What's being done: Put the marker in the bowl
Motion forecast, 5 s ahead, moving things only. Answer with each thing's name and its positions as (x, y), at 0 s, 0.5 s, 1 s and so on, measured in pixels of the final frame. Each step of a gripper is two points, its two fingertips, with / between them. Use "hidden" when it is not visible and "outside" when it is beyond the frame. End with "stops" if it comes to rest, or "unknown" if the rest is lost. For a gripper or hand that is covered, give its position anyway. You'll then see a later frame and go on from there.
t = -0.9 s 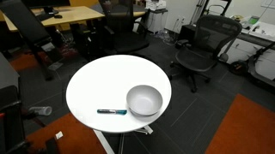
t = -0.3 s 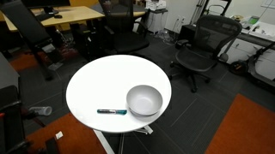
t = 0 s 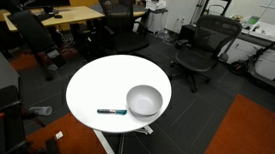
gripper: (64, 63)/(57, 53) (75, 80)/(75, 64) (81, 96)/(83, 77) (94, 105)/(96, 87) (105, 110)/(106, 93) (109, 115)/(110, 98) (109, 117)/(111, 100) (111, 119)/(112, 102) (112, 117)/(113, 107) (113, 114)/(113, 111) (112, 111)/(113, 108)

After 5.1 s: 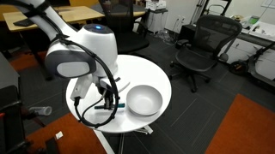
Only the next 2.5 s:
marker with teal cap: (110, 107) (108, 101) (118, 92) (134, 85) (143, 90) (143, 101)
gripper: (111, 109)/(111, 106) (110, 104)/(109, 101) (121, 95)/(120, 92) (137, 87)/(136, 84) (146, 92)/(145, 89) (149, 96)/(146, 91)

